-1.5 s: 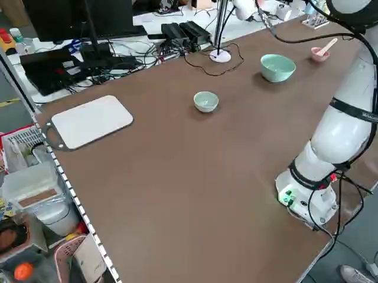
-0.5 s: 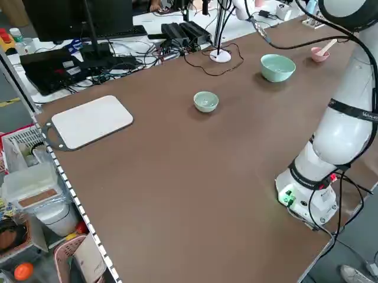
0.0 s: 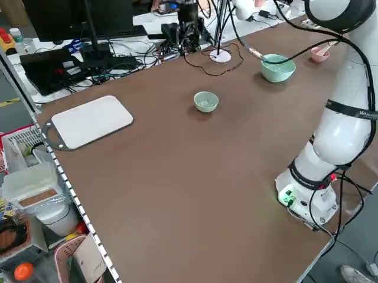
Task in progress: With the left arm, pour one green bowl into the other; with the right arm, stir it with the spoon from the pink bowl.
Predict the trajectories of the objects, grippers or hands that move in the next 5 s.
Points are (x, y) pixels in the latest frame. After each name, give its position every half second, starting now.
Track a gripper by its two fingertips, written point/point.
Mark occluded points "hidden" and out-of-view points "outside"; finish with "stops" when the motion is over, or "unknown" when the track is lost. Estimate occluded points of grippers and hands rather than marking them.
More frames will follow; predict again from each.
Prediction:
small green bowl: (206, 101) (206, 101) (206, 101) (207, 101) (207, 101) (211, 88) (218, 66) (226, 47) (237, 43) (249, 38) (257, 38)
left gripper: (181, 52)/(197, 49) (185, 75)/(201, 71) (190, 99)/(204, 93) (193, 104)/(203, 100) (196, 106)/(200, 103) (201, 93)/(203, 91) (208, 70)/(210, 68) (216, 51)/(219, 49) (232, 46)/(234, 45) (247, 42)/(250, 41) (258, 42)/(260, 41)

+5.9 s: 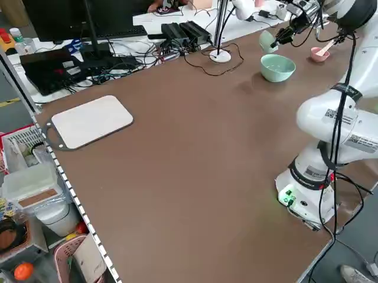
small green bowl: (268, 41) (269, 41) (270, 40) (272, 42) (273, 44) (274, 45) (275, 45) (276, 45) (260, 43) (244, 41) (229, 47)
light wooden spoon: (325, 48) (325, 48) (325, 48) hidden hidden hidden hidden (317, 23) (309, 24) (302, 25) (295, 30)
left gripper: (271, 47)/(273, 45) (272, 47)/(273, 46) (272, 48)/(273, 46) (273, 50)/(274, 48) (275, 52)/(275, 50) (276, 52)/(276, 50) (277, 52)/(278, 51) (278, 52)/(279, 51) (263, 49)/(264, 47) (248, 45)/(250, 44) (233, 51)/(235, 49)
right gripper: (334, 40)/(336, 42) (334, 40)/(336, 42) (334, 40)/(336, 42) (335, 37)/(337, 40) (335, 34)/(338, 37) (332, 26)/(335, 28) (329, 17)/(332, 20) (326, 9)/(329, 12) (318, 9)/(321, 10) (311, 8)/(314, 9) (304, 11)/(307, 13)

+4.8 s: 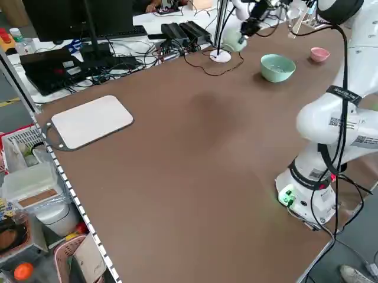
small green bowl: (234, 40) (222, 58) (209, 76) (197, 94) (198, 98) (199, 102) stops
light wooden spoon: (297, 25) (293, 36) (288, 47) (284, 58) (281, 58) (279, 59) (278, 60) (282, 60) (282, 59) (279, 56) (282, 54)
left gripper: (239, 43)/(242, 42) (223, 62)/(225, 61) (207, 80)/(209, 79) (190, 99)/(193, 98) (190, 104)/(193, 103) (190, 109)/(193, 107) (188, 100)/(193, 98) (183, 70)/(194, 67) (181, 38)/(197, 35) (184, 18)/(200, 15) outside
right gripper: (306, 7)/(309, 8) (301, 18)/(304, 19) (297, 29)/(299, 30) (292, 40)/(295, 41) (288, 41)/(291, 42) (285, 42)/(288, 43) (284, 43)/(287, 44) (287, 44)/(290, 45) (287, 44)/(290, 45) (285, 41)/(288, 42) (288, 37)/(291, 39)

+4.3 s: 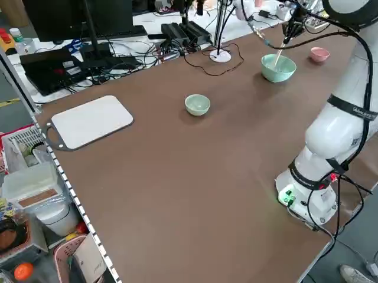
light wooden spoon: (278, 57) (281, 55) (283, 53) (287, 47) (294, 35) (301, 29) (307, 28) (315, 28) (323, 29) (325, 33) (329, 37)
right gripper: (283, 42)/(286, 44) (286, 39)/(289, 40) (289, 35)/(292, 36) (294, 28)/(297, 30) (300, 17)/(303, 18) (307, 11)/(309, 13) (312, 10)/(315, 11) (320, 9)/(322, 11) (329, 13)/(332, 14) (332, 17)/(335, 19) (337, 21)/(340, 22)

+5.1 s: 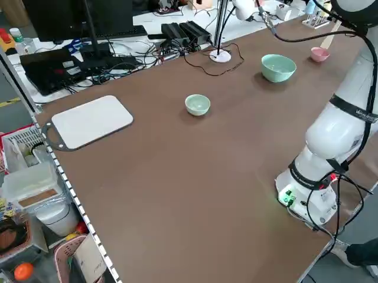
light wooden spoon: (330, 37) (328, 39) (327, 41) (326, 44) (325, 45) (325, 46) stops
right gripper: (338, 21)/(341, 23) (338, 24)/(341, 26) (338, 28)/(340, 30) (338, 31)/(340, 33) (338, 32)/(340, 34) (337, 34)/(339, 36) (336, 36)/(338, 38) (335, 37)/(338, 40) (335, 37)/(337, 42) (336, 35)/(340, 41) (337, 32)/(344, 38)

